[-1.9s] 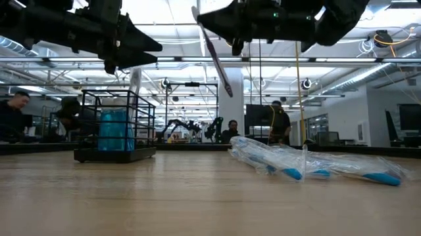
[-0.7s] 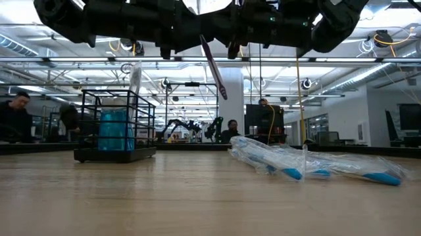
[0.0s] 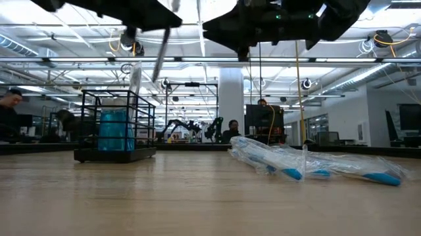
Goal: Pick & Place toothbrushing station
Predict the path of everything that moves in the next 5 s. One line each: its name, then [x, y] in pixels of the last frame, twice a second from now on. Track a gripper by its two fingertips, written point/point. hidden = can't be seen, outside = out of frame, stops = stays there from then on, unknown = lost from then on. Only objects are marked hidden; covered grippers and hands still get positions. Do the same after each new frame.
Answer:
purple toothbrush: [165, 39] [139, 62] [147, 83] [147, 92] [145, 92] [145, 98] [147, 100] [147, 103] [146, 102] stops
robot's left gripper: [182, 23]/[182, 23] [152, 43]/[152, 42] [160, 63]/[160, 62] [162, 78]/[164, 76] [157, 65]/[163, 55] [157, 81]/[163, 73] [160, 79]/[164, 68] [153, 96]/[159, 86] [149, 96]/[156, 86] [154, 65]/[161, 61] [145, 54]/[155, 55]
robot's right gripper: [204, 26]/[205, 34] [223, 28]/[224, 38] [224, 25]/[225, 34] [224, 32]/[226, 41] [248, 70]/[248, 76] [255, 74]/[256, 78] [255, 74]/[256, 79] [254, 74]/[255, 79] [254, 74]/[255, 79] [256, 76]/[257, 81] [261, 84]/[262, 88]

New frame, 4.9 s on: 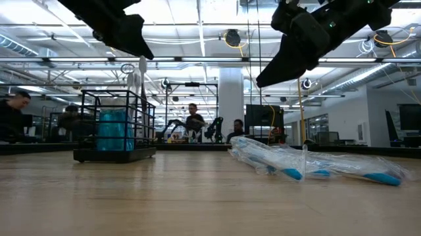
wrapped purple toothbrush: [326, 160] [326, 160] [326, 160] [326, 160] [326, 160] [324, 160] [321, 159] [314, 149] [307, 139] [296, 126] [271, 102]
robot's left gripper: [144, 55]/[154, 57] [147, 40]/[149, 31] [148, 75]/[154, 78] [151, 50]/[159, 48] [151, 52]/[160, 50] [150, 55]/[159, 53] [150, 56]/[158, 54] [149, 57]/[158, 55] [151, 58]/[159, 55] [163, 60]/[172, 56] [195, 59]/[204, 51]
robot's right gripper: [259, 81]/[260, 85] [262, 84]/[262, 88] [260, 82]/[261, 86] [266, 80]/[266, 86] [303, 159]/[307, 161] [289, 150]/[296, 155] [290, 165]/[298, 168] [313, 175]/[319, 174] [311, 167]/[311, 167] [264, 104]/[264, 104] [226, 59]/[226, 59]

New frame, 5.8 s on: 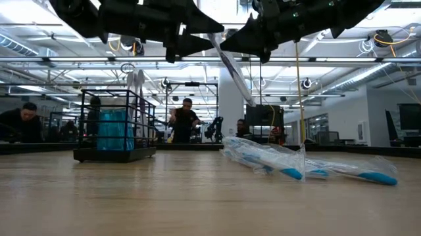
wrapped purple toothbrush: [230, 64] [228, 65] [198, 47] [149, 49] [139, 67] [145, 92] [147, 103] [149, 106] stops
robot's left gripper: [216, 44]/[223, 29] [220, 37]/[220, 36] [198, 21]/[199, 20] [152, 19]/[152, 19] [143, 36]/[144, 36] [151, 63]/[152, 62] [151, 70]/[154, 70] [145, 78]/[156, 75] [144, 47]/[158, 36] [140, 32]/[151, 17] [141, 36]/[153, 22]
robot's right gripper: [222, 48]/[222, 48] [222, 48]/[222, 48] [233, 45]/[235, 51] [254, 48]/[256, 55] [254, 45]/[255, 52] [254, 44]/[255, 52] [254, 45]/[256, 52] [254, 45]/[256, 52] [254, 43]/[255, 52] [270, 67]/[268, 75] [277, 144]/[281, 145]

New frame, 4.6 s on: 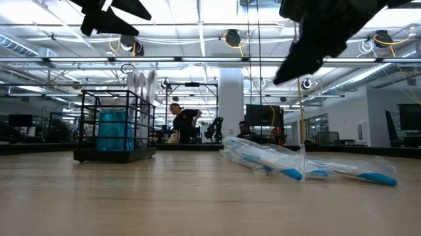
wrapped blue toothbrush: [335, 168] [334, 167] [325, 163] [316, 160] [275, 106] [233, 47] [227, 37] [229, 38] [230, 39] [222, 28] [214, 16]
robot's left gripper: [140, 33]/[152, 18] [142, 36]/[153, 21] [146, 45]/[158, 33] [146, 45]/[159, 35] [146, 46]/[159, 37] [175, 44]/[186, 31] [210, 29]/[217, 11] [198, 37]/[206, 22] [218, 24]/outside [220, 21]/[222, 13] [208, 0]/outside
robot's right gripper: [277, 75]/[275, 82] [278, 157]/[283, 156] [284, 167]/[290, 164] [281, 165]/[282, 164] [251, 103]/[251, 103] [216, 13]/[216, 13] [216, 11]/[216, 11] [221, 19]/[221, 19] [219, 14]/[219, 14] [219, 12]/[219, 12] [225, 22]/[225, 25]

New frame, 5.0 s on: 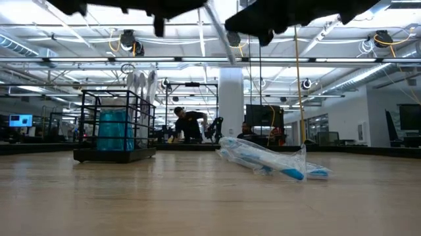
wrapped blue toothbrush: [214, 16] [159, 26] [103, 43] [95, 71] [97, 89] [102, 91] [105, 91] [108, 92] stops
wrapped blue toothbrush: [285, 163] [285, 163] [285, 163] [285, 163] [285, 163] [285, 163] [285, 163] [285, 163] [291, 160] [294, 155] [266, 110]
robot's left gripper: [208, 0]/outside outside [104, 19]/[104, 19] [99, 45]/[99, 45] [102, 76]/[103, 75] [102, 74]/[110, 66] [107, 42]/[118, 19] [117, 29]/[129, 8] [119, 34]/[131, 12] [122, 38]/[135, 17] [128, 50]/[143, 31]
robot's right gripper: [225, 22]/[225, 25] [247, 20]/[246, 28] [246, 22]/[245, 29] [245, 20]/[245, 27] [245, 20]/[245, 27] [246, 19]/[245, 26] [249, 61]/[249, 67] [248, 139]/[253, 141] [268, 165]/[272, 164] [269, 164]/[269, 163] [250, 106]/[250, 106]

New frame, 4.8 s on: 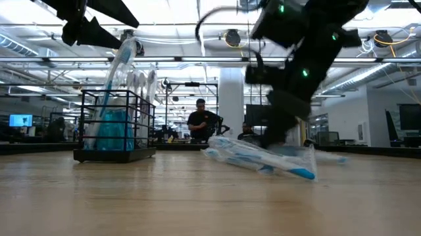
wrapped blue toothbrush: [291, 150] [228, 50] [226, 40] [223, 30] [222, 26] [221, 24] [178, 9] [111, 12] [96, 50] [95, 69] [94, 81]
robot's left gripper: [126, 47]/[139, 25] [137, 62]/[154, 47] [187, 17]/outside [208, 16]/outside [209, 1]/outside outside outside outside [105, 22]/[106, 21] [112, 62]/[112, 62] [113, 73]/[115, 71]
robot's right gripper: [264, 148]/[264, 148] [219, 37]/[219, 37] [213, 13]/[213, 13] [211, 5]/[211, 5] [211, 5]/[211, 5] [211, 3]/[211, 3] [225, 11]/[225, 15] [237, 12]/[237, 19] stops

